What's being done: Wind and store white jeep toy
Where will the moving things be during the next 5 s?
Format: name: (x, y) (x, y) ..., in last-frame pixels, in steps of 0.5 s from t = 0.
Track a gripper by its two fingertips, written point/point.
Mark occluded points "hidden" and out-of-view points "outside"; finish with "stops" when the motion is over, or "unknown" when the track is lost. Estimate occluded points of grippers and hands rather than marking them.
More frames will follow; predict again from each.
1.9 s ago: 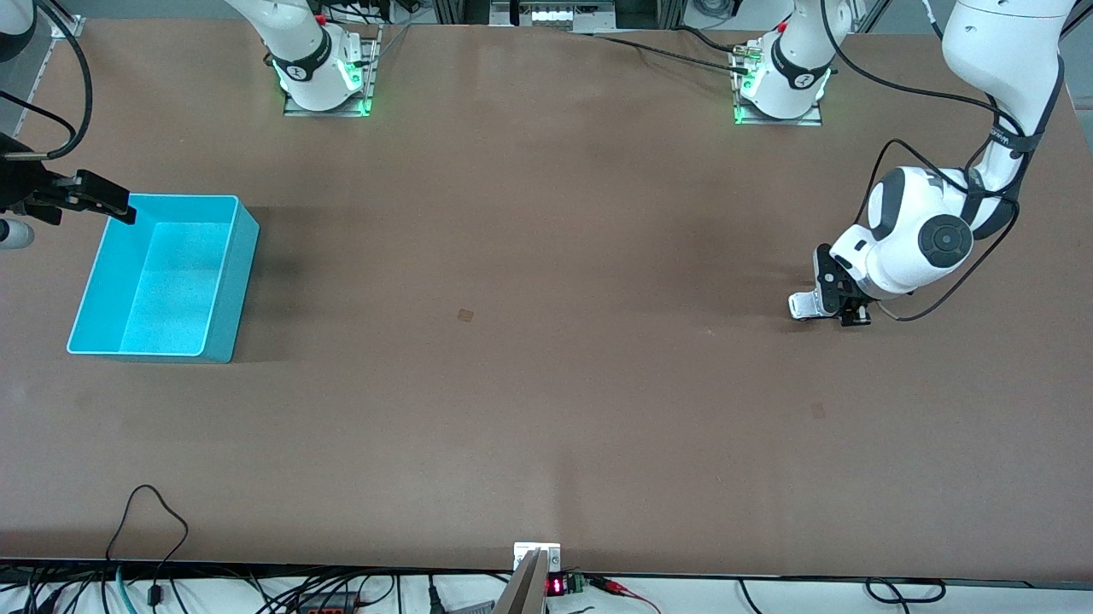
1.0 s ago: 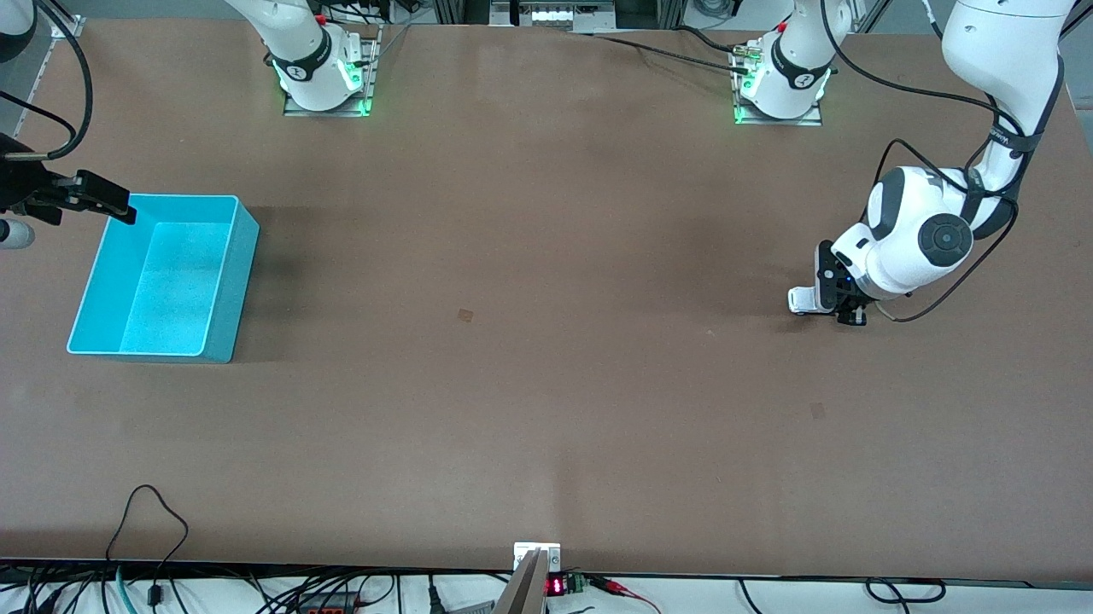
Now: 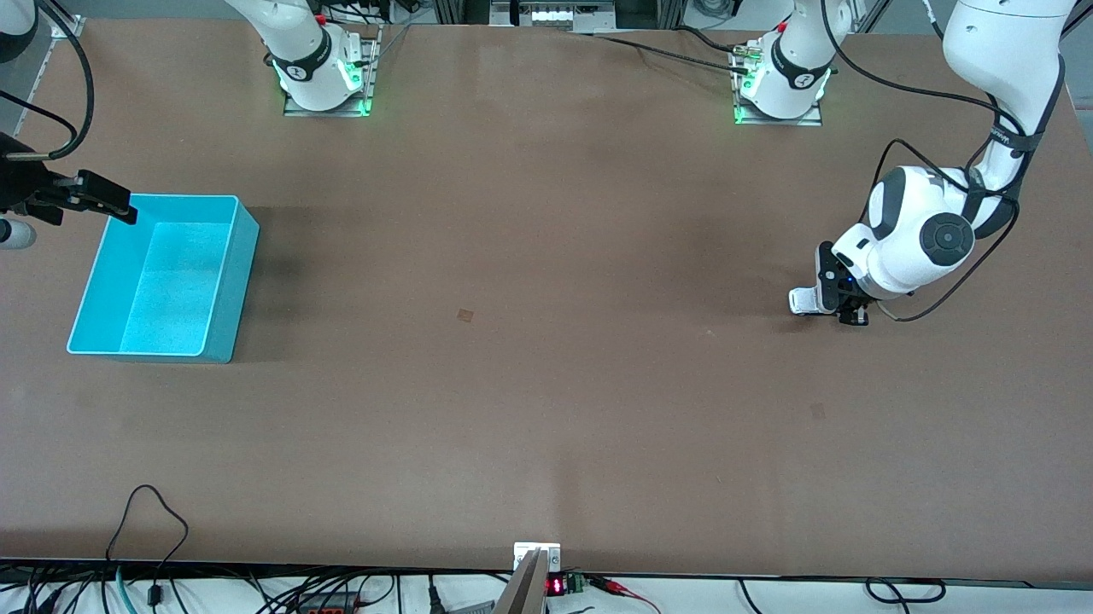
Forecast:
white toy jeep with black roof: (825, 300) (835, 300) (856, 300) (876, 298) (893, 298) (904, 298) (907, 298) (907, 298) (907, 298) (904, 298) (889, 299)
robot's left gripper: (833, 288)/(835, 311) (844, 289)/(846, 311) (866, 288)/(869, 310) (884, 287)/(887, 310) (905, 287)/(909, 309) (915, 287)/(919, 309) (915, 287)/(919, 309) (915, 287)/(919, 309) (916, 287)/(920, 309) (926, 286)/(930, 311) (914, 283)/(916, 324)

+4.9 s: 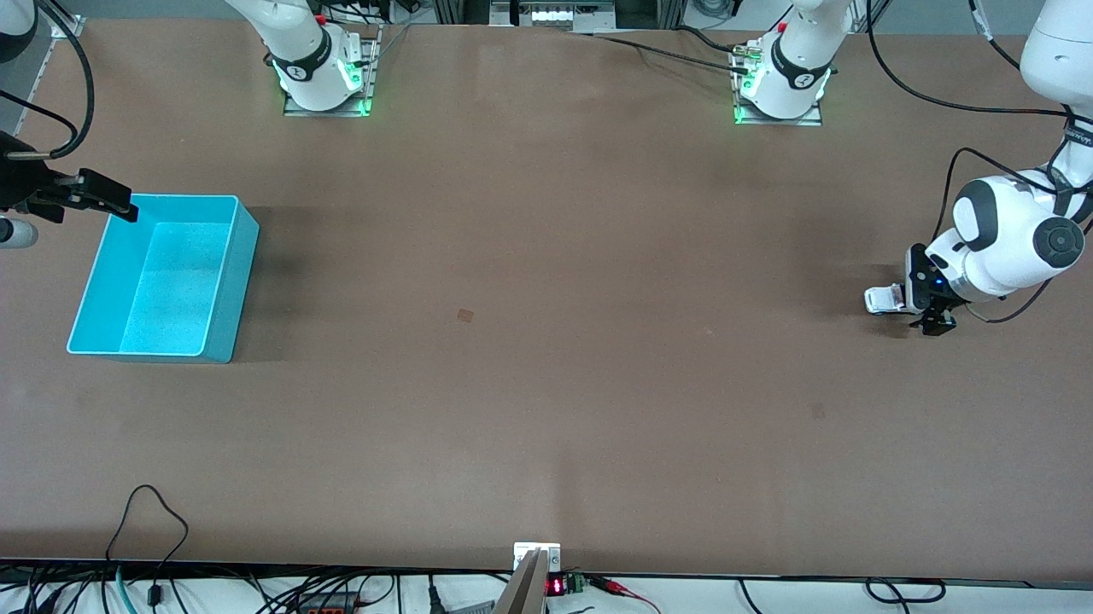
white toy jeep with black roof: (900, 298) (844, 300) (763, 300) (659, 302) (549, 302) (444, 302) (365, 302) (330, 302) stops
robot's left gripper: (913, 283)/(915, 323) (923, 279)/(923, 322) (912, 273)/(909, 318) (877, 261)/(877, 310) (845, 258)/(860, 309) (825, 266)/(868, 303) (843, 285)/(901, 297) (881, 296)/(944, 299) (913, 293)/(981, 291) (936, 278)/(1004, 273) (942, 266)/(1012, 264)
robot's right gripper: (67, 217)/(133, 216) (67, 217)/(133, 216) (67, 217)/(133, 216) (67, 217)/(133, 216) (68, 217)/(133, 216) (68, 217)/(133, 216) (69, 217)/(134, 216) (75, 222)/(140, 220) (89, 230)/(152, 228) (99, 227)/(160, 225) (177, 218)/(226, 248)

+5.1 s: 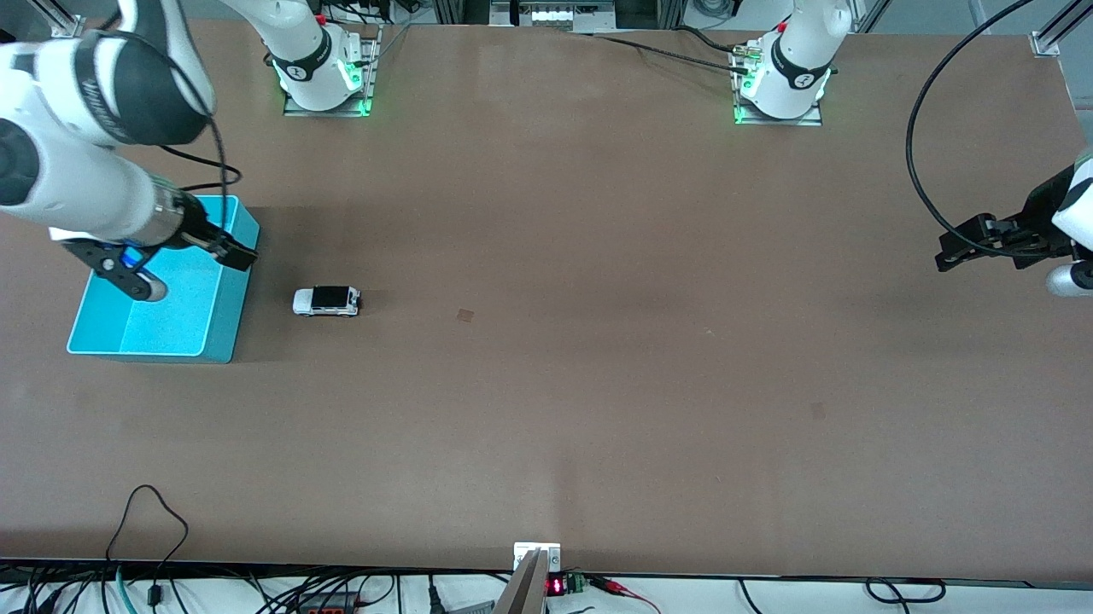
white toy jeep with black roof: (326, 302) (326, 302) (326, 302) (326, 302) (326, 302) (326, 302) (326, 302) (326, 302) (312, 296) (297, 290) (281, 284)
robot's right gripper: (205, 222)/(249, 256) (263, 242)/(283, 288) (286, 255)/(294, 301) (303, 261)/(309, 306) (315, 271)/(320, 315) (316, 274)/(319, 317) (324, 276)/(325, 320) (327, 280)/(329, 323) (331, 291)/(334, 314) (331, 290)/(336, 313) (283, 275)/(296, 297)

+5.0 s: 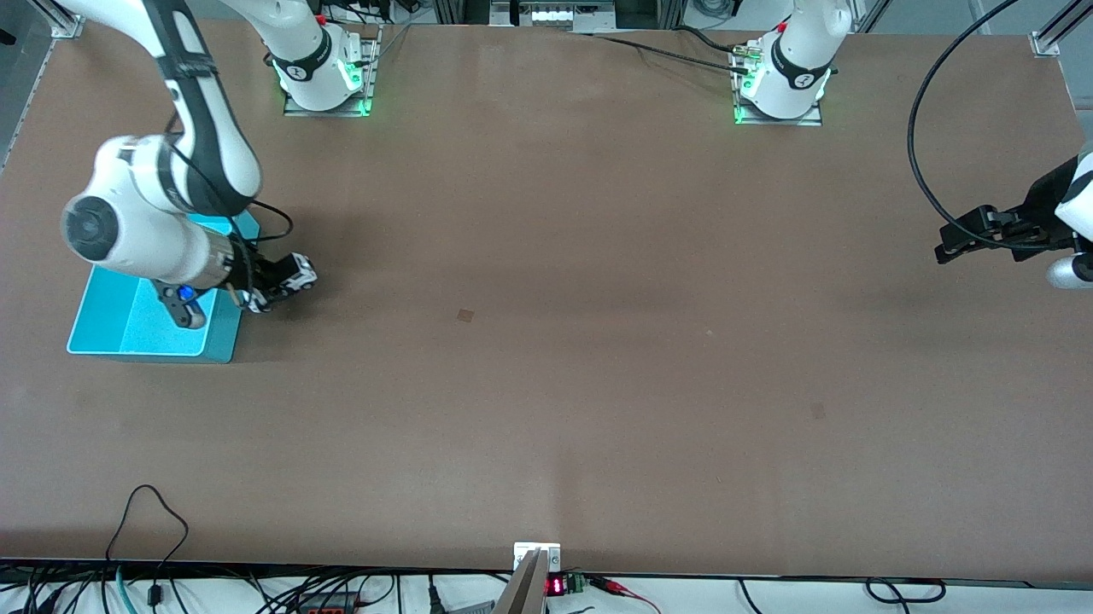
white toy jeep with black roof: (280, 283) (234, 282) (188, 282) (156, 285) (163, 295) (172, 295) (186, 293) stops
robot's right gripper: (276, 272)/(289, 294) (183, 254)/(205, 267) (131, 256)/(156, 264) (150, 284)/(178, 288) (153, 294)/(180, 295) (166, 294)/(192, 295) (181, 294)/(206, 294) stops

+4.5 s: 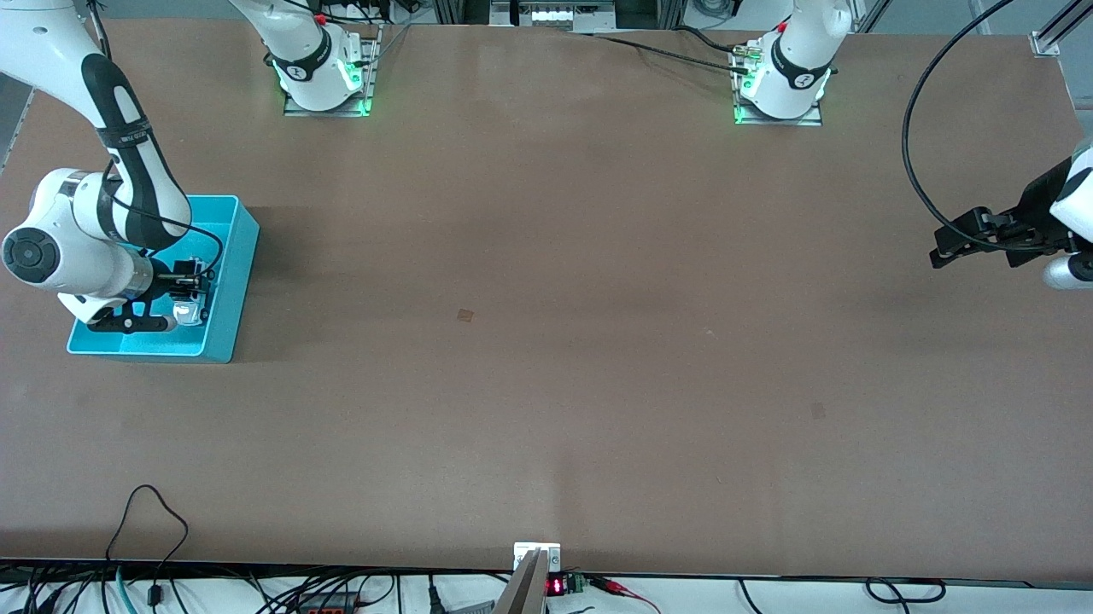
robot's right gripper: (184, 293)/(209, 293) (186, 292)/(211, 292) (187, 292)/(212, 292) (179, 292)/(217, 292) (156, 298)/(202, 299) (105, 281)/(159, 283) (81, 251)/(140, 252) (33, 220)/(100, 218) (38, 224)/(105, 219) (45, 223)/(111, 216) (55, 219)/(120, 211)

